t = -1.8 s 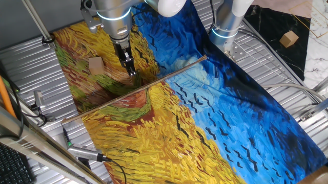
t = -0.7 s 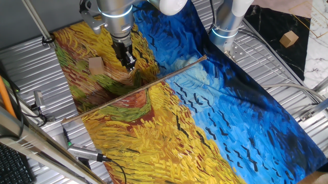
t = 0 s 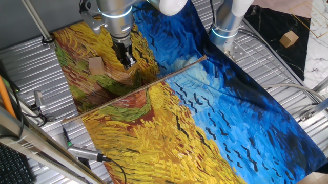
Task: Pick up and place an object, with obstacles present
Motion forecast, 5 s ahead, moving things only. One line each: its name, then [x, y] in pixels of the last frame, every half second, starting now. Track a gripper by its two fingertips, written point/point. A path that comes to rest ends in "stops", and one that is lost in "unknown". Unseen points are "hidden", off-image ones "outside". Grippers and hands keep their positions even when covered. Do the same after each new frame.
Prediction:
gripper: [126, 68]/[126, 68] [126, 68]/[126, 68] [126, 68]/[126, 68] [126, 68]/[126, 68] [127, 68]/[127, 68] [126, 67]/[126, 67] [113, 57]/[113, 57] [101, 50]/[101, 50] stops

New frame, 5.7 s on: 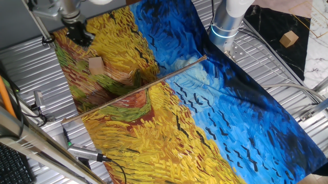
gripper: [86, 51]/[86, 51] [83, 53]/[83, 53] [86, 53]/[84, 53] [87, 53]/[83, 53] [92, 53]/[77, 52] [93, 52]/[76, 51] [92, 52]/[76, 52] [93, 52]/[76, 52] [96, 55]/[76, 56] [98, 61]/[78, 62] [103, 61]/[84, 62]

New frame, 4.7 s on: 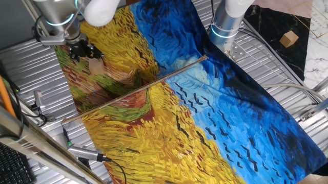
wooden cube: [96, 66] [96, 66] [96, 66] [96, 66] [96, 66] [94, 64] [92, 58] [90, 52] [88, 47] [89, 47] [91, 47]
gripper: [101, 61]/[82, 62] [104, 61]/[85, 62] [105, 64]/[86, 65] [104, 66]/[87, 67] [103, 66]/[88, 67] [102, 65]/[90, 66] [100, 59]/[88, 59] [96, 47]/[84, 47] [95, 46]/[83, 47] [94, 47]/[82, 47] [99, 46]/[86, 46]

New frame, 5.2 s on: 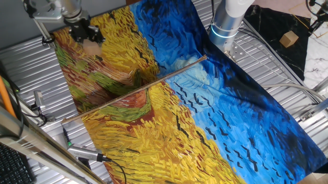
wooden cube: [92, 47] [103, 44] [103, 44] [103, 43] [112, 49] [122, 54] [122, 54] [123, 55] [130, 66] [142, 88] [146, 94]
wooden cube: [289, 39] [289, 39] [289, 39] [289, 39] [289, 39] [288, 37] [292, 30] [306, 25] [321, 22] [325, 22] [325, 23]
gripper: [100, 46]/[87, 46] [110, 42]/[96, 41] [110, 42]/[96, 42] [110, 42]/[96, 42] [118, 46]/[104, 45] [131, 52]/[116, 50] [131, 51]/[115, 50] [131, 51]/[115, 51] [136, 61]/[120, 61] [149, 82]/[133, 80] [154, 91]/[138, 89]

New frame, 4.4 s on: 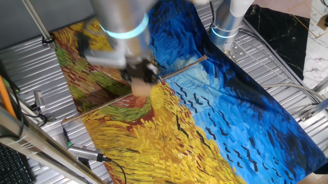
wooden cube: [141, 86] [145, 93] [146, 94] [155, 107] hidden hidden hidden hidden [171, 140] hidden hidden
gripper: [149, 82]/[133, 80] [154, 91]/[138, 89] [154, 90]/[137, 90] [161, 97]/[144, 96] [176, 125]/[159, 122] [185, 138]/[168, 135] [185, 137]/[168, 135] [183, 138]/[166, 136] [178, 140]/[162, 139] stops

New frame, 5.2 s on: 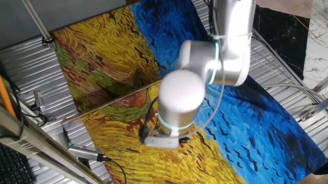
wooden cube: hidden [170, 143] [170, 143] [172, 142] [177, 139] [178, 139] [178, 141] hidden [178, 141] stops
gripper: [179, 141]/[163, 140] [179, 142]/[163, 141] [179, 141]/[164, 140] [181, 142]/[165, 141] [185, 140]/[170, 139] [185, 138]/[170, 138] [185, 139]/[171, 139] [185, 140]/[171, 139] [185, 139]/[171, 138] [185, 139]/[171, 139] [190, 139]/[176, 139]

